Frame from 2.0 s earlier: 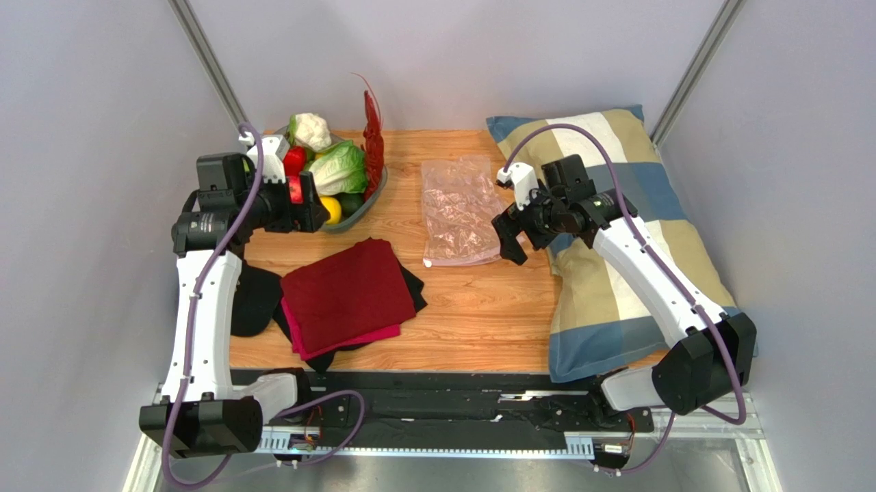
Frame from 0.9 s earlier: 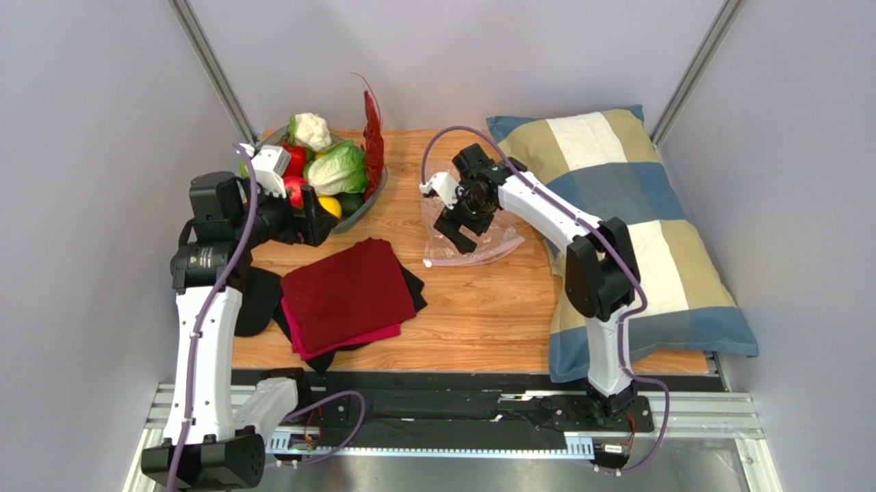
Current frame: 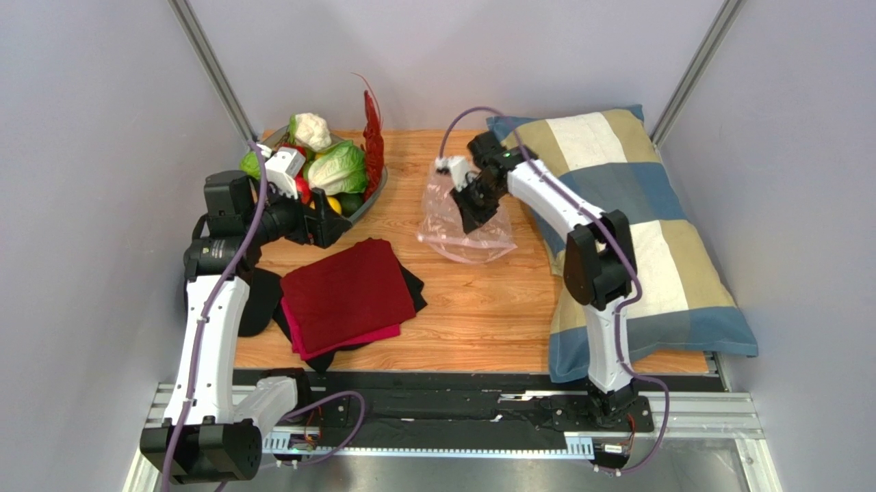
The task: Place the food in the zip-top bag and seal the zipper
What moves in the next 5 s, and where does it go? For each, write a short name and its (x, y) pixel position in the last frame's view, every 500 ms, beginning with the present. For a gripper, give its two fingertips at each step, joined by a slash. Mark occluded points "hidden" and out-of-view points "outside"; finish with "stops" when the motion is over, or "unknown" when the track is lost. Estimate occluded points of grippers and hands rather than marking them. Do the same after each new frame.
clear zip-top bag: (464, 219) (495, 167) (467, 188) (467, 198) (458, 201) (436, 211) (440, 211) (443, 206) (448, 211) (451, 212) (444, 216)
robot's left gripper: (320, 214)/(351, 223) (371, 194)/(398, 201) (417, 173)/(444, 178) (410, 194)/(424, 194) (423, 195)/(423, 195) (428, 197)/(428, 197) (430, 197)/(430, 197) (422, 205)/(422, 205) (428, 207)/(428, 207) (426, 201)/(426, 201) (429, 200)/(429, 200)
robot's right gripper: (468, 231)/(468, 231) (496, 161)/(497, 161) (460, 169)/(460, 169) (455, 179)/(455, 179) (447, 182)/(459, 190) (440, 205)/(465, 192) (445, 208)/(459, 198) (469, 194)/(483, 186) (469, 188)/(469, 188) (484, 190)/(487, 188) (481, 213)/(484, 211)

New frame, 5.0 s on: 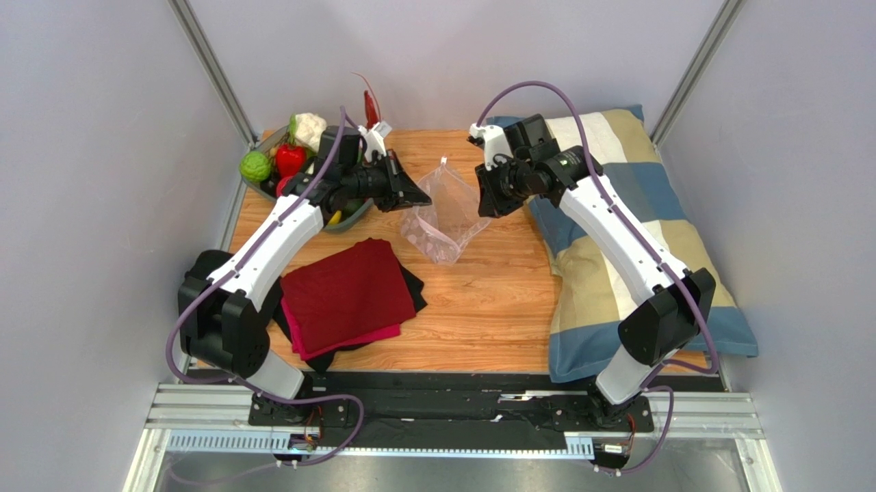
clear zip-top bag: (443, 216) (457, 208) (463, 209) (471, 209) (474, 209) (471, 210) (469, 210) (468, 204) (468, 204) (439, 201) (434, 202)
red toy lobster: (372, 145) (372, 145) (372, 145) (372, 145) (372, 145) (372, 145) (374, 141) (379, 128) (388, 102) (406, 99) (413, 93)
robot's left gripper: (429, 200)/(429, 200) (416, 202)/(421, 202) (373, 134)/(406, 134) (346, 107)/(382, 100) (356, 111)/(388, 104) (371, 112)/(374, 112) (368, 103)/(371, 102) (371, 92)/(375, 91) (369, 61)/(373, 60) (378, 54)/(382, 53) (384, 53)/(387, 51)
robot's right gripper: (482, 213)/(483, 213) (493, 196)/(493, 196) (493, 199)/(493, 199) (503, 198)/(503, 198) (507, 202)/(507, 202) (506, 203)/(506, 203) (503, 203)/(503, 203) (500, 199)/(500, 199) (496, 199)/(496, 199) (469, 193)/(469, 193) (466, 194)/(466, 195)

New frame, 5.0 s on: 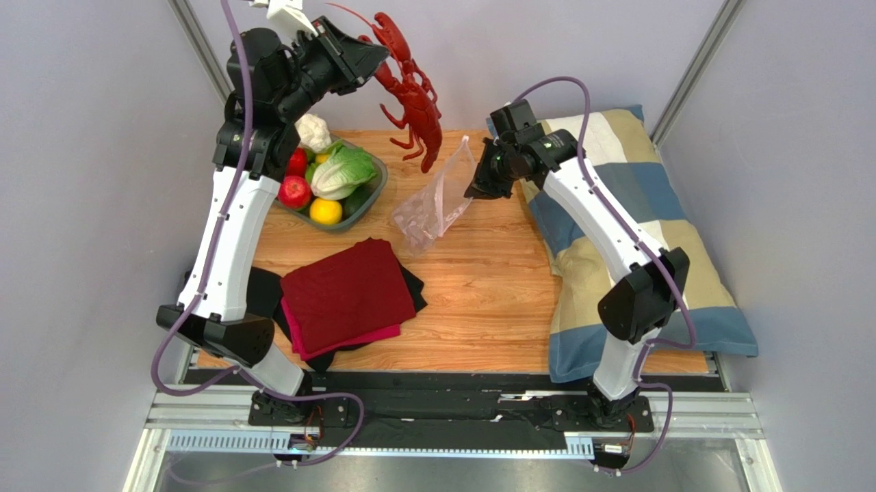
clear zip-top bag: (434, 202) (488, 197) (485, 206) (481, 212) (461, 209) (444, 215) (421, 225) (417, 229) (415, 226) (424, 223) (422, 233)
red toy lobster: (413, 93) (428, 97) (457, 116) (460, 144) (441, 151) (439, 155) (443, 172) (437, 190) (431, 200) (428, 211) (425, 239)
robot's left gripper: (383, 50)/(387, 49) (395, 50)/(397, 48) (429, 68)/(432, 67) (443, 97)/(447, 96) (439, 106)/(443, 106) (436, 95)/(440, 94) (447, 141)/(452, 141) (442, 154)/(446, 155) (442, 157)/(447, 158) (446, 171)/(450, 172) (441, 193)/(446, 194)
robot's right gripper: (468, 194)/(468, 194) (498, 182)/(498, 182) (486, 190)/(486, 190) (478, 188)/(479, 188) (454, 179)/(454, 179) (445, 189)/(445, 189) (446, 191)/(446, 191) (447, 185)/(447, 185) (452, 178)/(452, 178) stops

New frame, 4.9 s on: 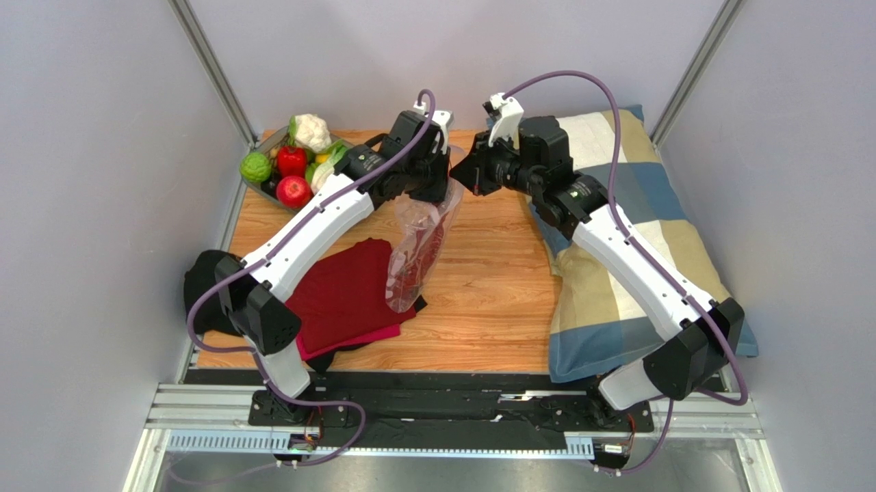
clear zip-top bag: (423, 232) (434, 216) (457, 199) (462, 220) (456, 219) (459, 223) (456, 224) (456, 227) (457, 229) stops
red toy lobster: (426, 238) (440, 223) (462, 208) (465, 233) (463, 237) (465, 239) (464, 238) (463, 241) (464, 243) (465, 247) (467, 251)
round red apple: (293, 191) hidden hidden hidden (293, 191) (293, 191) (293, 191) (293, 191) (293, 191) (289, 180) (405, 146)
robot's left gripper: (442, 193)/(446, 193) (427, 193)/(451, 195) (402, 166)/(431, 171) (417, 159)/(447, 166) (428, 172)/(428, 172) (325, 144)/(359, 140) (270, 169)/(305, 162) (273, 186)/(307, 179) (275, 192)/(308, 185) (279, 188)/(304, 181) (395, 126)/(418, 130)
robot's right gripper: (452, 171)/(452, 171) (448, 174)/(448, 174) (463, 169)/(463, 169) (462, 176)/(462, 176) (465, 179)/(465, 179) (466, 181)/(466, 181) (457, 180)/(457, 180) (454, 182)/(455, 182) stops

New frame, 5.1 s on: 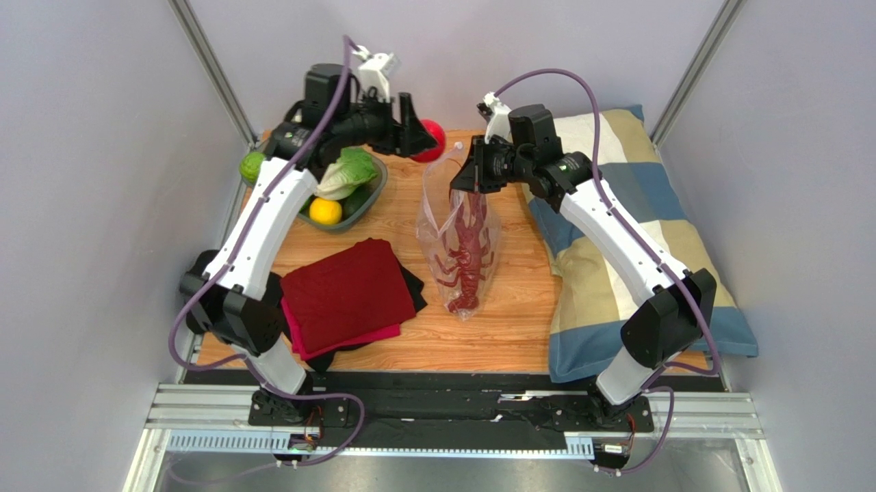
clear zip-top bag: (458, 235) (455, 232) (456, 229) (455, 225) (457, 227) (458, 227) (458, 225) (457, 226) (448, 230) (442, 230) (438, 227)
round red apple: (426, 141) (438, 188) (440, 224) (441, 226) (442, 227) (442, 227) (441, 225) (440, 227) (434, 232) (428, 234) (428, 244)
bumpy green fruit: (256, 167) (256, 167) (256, 167) (256, 167) (256, 167) (256, 167) (256, 167) hidden (402, 144) (424, 190) (422, 205)
robot's left gripper: (411, 136)/(433, 141) (428, 184)/(449, 188) (393, 172)/(421, 182) (259, 142)/(291, 131) (241, 155)/(274, 148) (236, 161)/(269, 157) (242, 170)/(268, 167) (258, 104)/(289, 104) (404, 152)/(426, 160) (410, 179)/(437, 191) (380, 164)/(408, 171)

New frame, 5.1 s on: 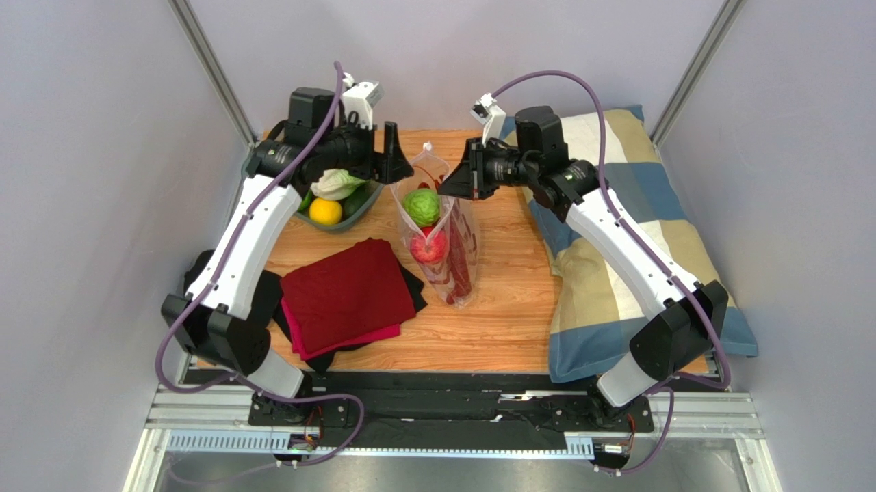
clear zip-top bag: (438, 227) (445, 231) (454, 245) (455, 257) (453, 267) (456, 279) (458, 290) (460, 294) stops
red toy lobster: (454, 242) (458, 247) (464, 260) (466, 270) (464, 278) (469, 291) (472, 300) (475, 305) stops
round red apple: (428, 246) (433, 250) (438, 260) (432, 266) (426, 272) (427, 297) (429, 304) (429, 310) stops
bumpy green fruit: (422, 208) (426, 212) (431, 222) (432, 228) (435, 232) (438, 260) (441, 270) (443, 277) stops
robot's left gripper: (384, 164)/(412, 171) (420, 175)/(441, 177) (437, 180)/(458, 173) (450, 190)/(459, 188) (457, 199)/(457, 199) (458, 209)/(458, 209) (468, 228)/(468, 228) (470, 230)/(470, 230) (469, 234)/(469, 234) (471, 221)/(472, 237) (489, 220)/(491, 237)
robot's right gripper: (438, 190)/(438, 190) (437, 196)/(438, 196) (438, 204)/(438, 204) (433, 208)/(433, 208) (428, 215)/(445, 207) (488, 224)/(505, 201) (491, 245)/(496, 223) (486, 241)/(487, 230) (484, 238)/(484, 238) stops

